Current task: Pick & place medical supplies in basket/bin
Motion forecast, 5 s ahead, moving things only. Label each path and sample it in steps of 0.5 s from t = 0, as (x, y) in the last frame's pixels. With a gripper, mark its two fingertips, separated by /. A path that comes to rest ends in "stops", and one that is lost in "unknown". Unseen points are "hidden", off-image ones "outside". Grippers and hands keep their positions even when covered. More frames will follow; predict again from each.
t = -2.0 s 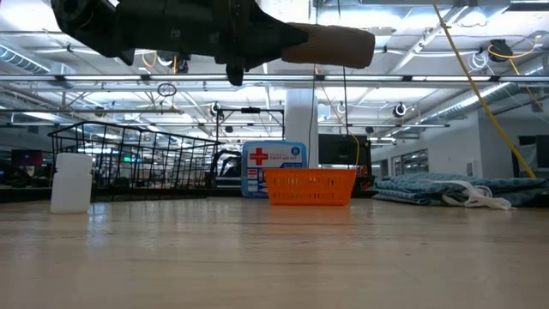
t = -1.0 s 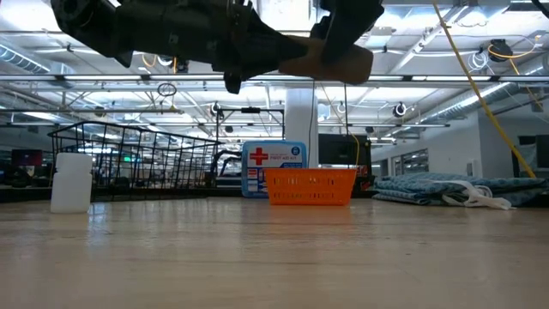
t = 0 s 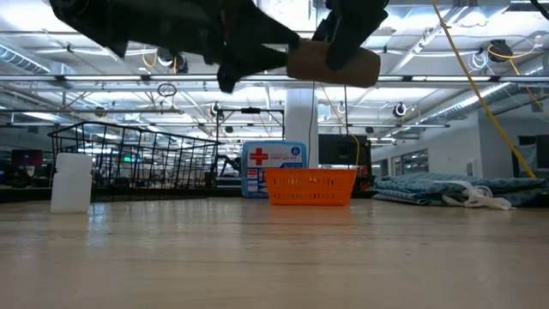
tan bandage roll: (333, 63) (423, 3) hidden hidden hidden hidden hidden hidden hidden hidden hidden
robot's left gripper: (294, 55)/(298, 35) (216, 24)/outside (164, 56)/(160, 33) (162, 59)/(158, 36) (160, 67)/(159, 46) stops
robot's right gripper: (326, 87)/(323, 90) (411, 21)/(404, 30) outside outside outside outside outside outside outside outside outside

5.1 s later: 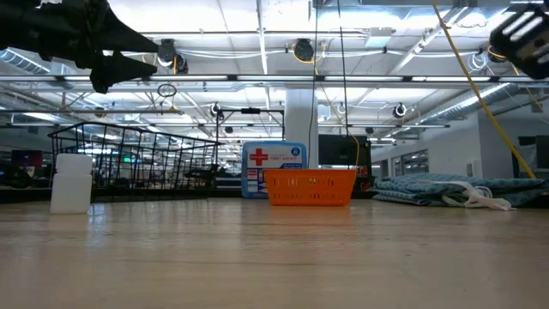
robot's right gripper: outside outside outside outside (472, 20)/(452, 35) (447, 34)/(428, 54) (384, 65)/(378, 76) (364, 85)/(367, 89) (364, 81)/(368, 88) (360, 87)/(367, 93) (392, 142)/(416, 141)

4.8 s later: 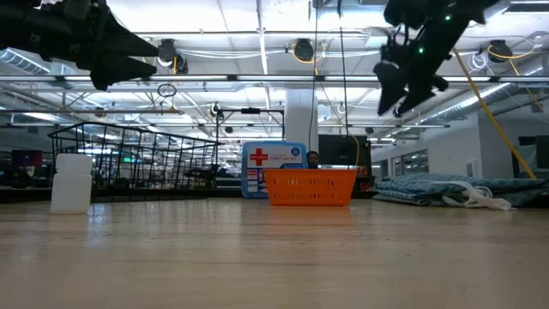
blue patterned hospital gown: (456, 190) (456, 190) (456, 190) (452, 191) (450, 190) (422, 156) (395, 123) (371, 94) (360, 56) (354, 45) (329, 49)
robot's left gripper: (160, 68)/(160, 50) (160, 68)/(160, 50) (160, 68)/(160, 50) (160, 68)/(160, 49) (160, 68)/(161, 49) (160, 67)/(161, 49) (160, 67)/(161, 49) (160, 67)/(161, 49) (160, 64)/(161, 44) (160, 65)/(163, 36) (197, 63)/(199, 28)
robot's right gripper: (374, 117)/(392, 116) (418, 176)/(443, 171) (422, 209)/(447, 204) (432, 214)/(445, 210) (435, 210)/(436, 209) (407, 154)/(408, 155) (383, 109)/(384, 110) (365, 82)/(366, 83) (354, 35)/(353, 37) (355, 17)/(354, 19) (337, 29)/(336, 29)

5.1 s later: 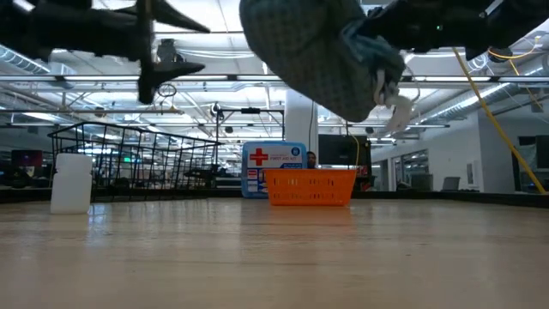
blue patterned hospital gown: (323, 50) (319, 58) (316, 52) (316, 52) (319, 49) (318, 49) (317, 52) (316, 57) (316, 57) (316, 53) (260, 64)
robot's left gripper: (207, 64)/(209, 29) (246, 65)/(259, 22) (252, 52)/(259, 2) (273, 57)/(275, 6) (285, 38)/outside (283, 47)/outside (277, 58)/(283, 9) (273, 66)/(281, 19) (274, 55)/(278, 36) (276, 32)/(277, 28) (233, 8)/(234, 5)
robot's right gripper: (333, 38)/(332, 38) (328, 54)/(327, 53) (327, 47)/(327, 46) (327, 48)/(327, 47) (328, 51)/(328, 50) (329, 42)/(329, 41) (324, 56)/(324, 54) (323, 55)/(324, 54) (323, 55)/(324, 53) (323, 55)/(325, 51) (348, 29)/(347, 35)

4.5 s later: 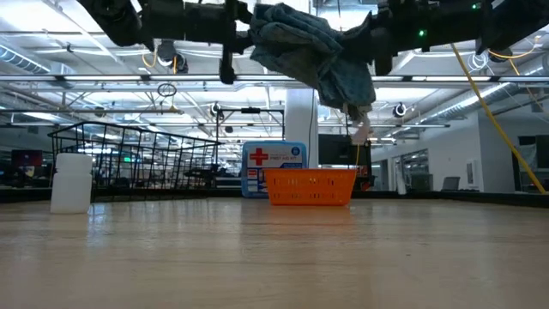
blue patterned hospital gown: (316, 53) (260, 64) (205, 76) (167, 97) (158, 130) (160, 130) (164, 142) (161, 150) (157, 151) (152, 141) (139, 150)
robot's left gripper: (276, 32)/(277, 28) (233, 8)/(234, 5) (173, 2)/outside (147, 43)/(148, 40) (136, 82)/(137, 79) (142, 75)/(143, 72) (156, 92)/(158, 90) (153, 107)/(154, 105) (151, 111)/(159, 101) (132, 84)/(146, 69) (111, 73)/(126, 59)
robot's right gripper: (323, 55)/(325, 51) (348, 29)/(347, 35) (378, 39)/(376, 44) (380, 47)/(378, 51) stops

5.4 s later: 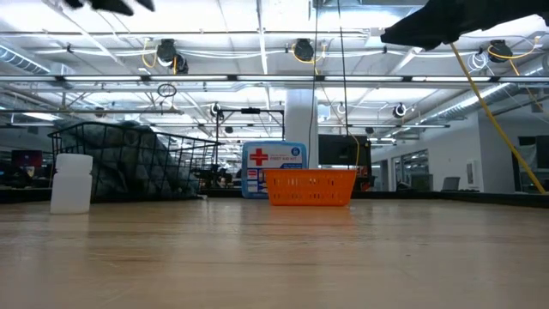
blue patterned hospital gown: (131, 163) (131, 163) (132, 165) (133, 168) (134, 170) stops
robot's left gripper: (135, 14)/(155, 9) (183, 10)/(192, 9) (170, 97)/(171, 97) (129, 169)/(130, 169) (123, 127)/(123, 127) (103, 174)/(104, 174) (132, 129)/(132, 129) (130, 57)/(130, 57) outside outside outside
robot's right gripper: (378, 43)/(377, 46) (378, 44)/(377, 48) (378, 44)/(377, 48) (377, 46)/(376, 50) (377, 46)/(376, 50) (375, 55)/(376, 57) (375, 54)/(376, 56) (375, 54)/(376, 56) (374, 50)/(375, 53) (374, 49)/(375, 52) (373, 40)/(374, 42)

